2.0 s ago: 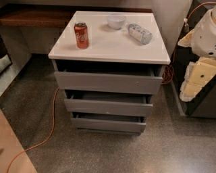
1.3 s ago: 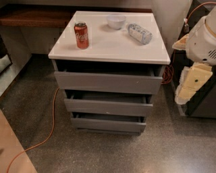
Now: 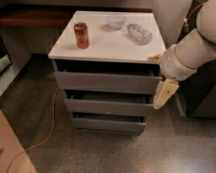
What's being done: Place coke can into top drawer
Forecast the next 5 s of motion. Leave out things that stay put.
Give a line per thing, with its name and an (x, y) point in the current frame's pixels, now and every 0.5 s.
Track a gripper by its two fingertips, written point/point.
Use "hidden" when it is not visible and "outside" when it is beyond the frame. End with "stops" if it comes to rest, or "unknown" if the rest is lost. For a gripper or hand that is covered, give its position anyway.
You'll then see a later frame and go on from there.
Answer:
robot gripper: (148, 59)/(156, 107) (142, 60)/(149, 106) (137, 60)/(142, 105) (130, 63)/(136, 104) (124, 65)/(130, 102) (125, 65)/(132, 100) (126, 65)/(134, 98) (121, 67)/(130, 98) (118, 68)/(126, 98) (116, 69)/(122, 97) (115, 73)/(119, 93)

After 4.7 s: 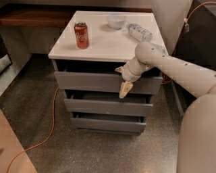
gray drawer: (108, 80) (108, 81) (108, 84) (108, 87) (108, 88) stops
robot gripper: (115, 70)/(121, 97) (114, 74)/(118, 92) (115, 79)/(117, 91) (117, 85)/(119, 94) (118, 86)/(119, 95) (117, 86)/(119, 95) (117, 86)/(119, 95) (117, 87)/(120, 96) (117, 88)/(121, 100) (117, 89)/(122, 104) (113, 83)/(122, 109)

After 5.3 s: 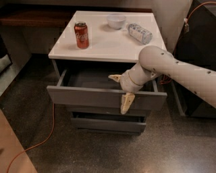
robot gripper: (109, 77)/(123, 113) (103, 79)/(113, 103) (103, 81)/(106, 89) (105, 81)/(106, 83) (105, 81)/(106, 83) (107, 80)/(108, 82) (108, 78)/(109, 80) (108, 83)/(109, 85) (108, 87)/(109, 89) (106, 89)/(108, 90) (103, 92)/(105, 94)

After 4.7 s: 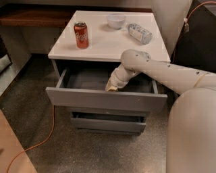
gray drawer: (107, 90) (107, 92) (107, 94) (106, 97) (106, 99) (106, 100) stops
robot gripper: (106, 90)/(107, 91) (102, 94)/(103, 95) (100, 97)/(101, 98) (98, 102)/(100, 104) (97, 102)/(99, 104) (97, 98)/(98, 101) (96, 94)/(98, 97) (96, 61)/(99, 91) (101, 42)/(98, 80) (101, 43)/(94, 78) (106, 42)/(93, 72)

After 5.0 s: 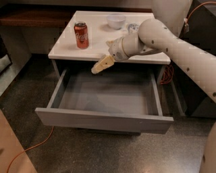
red coke can: (81, 35) (81, 35) (81, 35) (81, 35) (81, 35) (81, 35) (81, 35) (82, 35) (86, 33) (89, 32) (89, 36)
robot gripper: (106, 42)/(93, 72) (108, 36)/(91, 60) (106, 31)/(88, 52) (101, 27)/(84, 46) (96, 24)/(80, 42) (90, 23)/(76, 39) (83, 22)/(71, 38) (78, 25)/(73, 34) (80, 23)/(77, 32) (83, 22)/(81, 31) (84, 26)/(81, 35)

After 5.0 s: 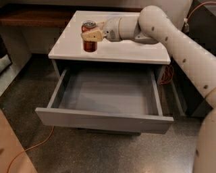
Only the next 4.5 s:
red coke can: (89, 36) (90, 45) (90, 52) (90, 59) (90, 62) (93, 74) (96, 81) (97, 86) (98, 89) (99, 90)
robot gripper: (84, 26)/(81, 35) (84, 34)/(82, 45) (84, 42)/(82, 53) (84, 50)/(83, 61) (83, 53)/(82, 64) (87, 65)/(86, 76) (90, 72)/(89, 84) (92, 78)/(91, 89) (92, 81)/(92, 92) (93, 82)/(93, 94)

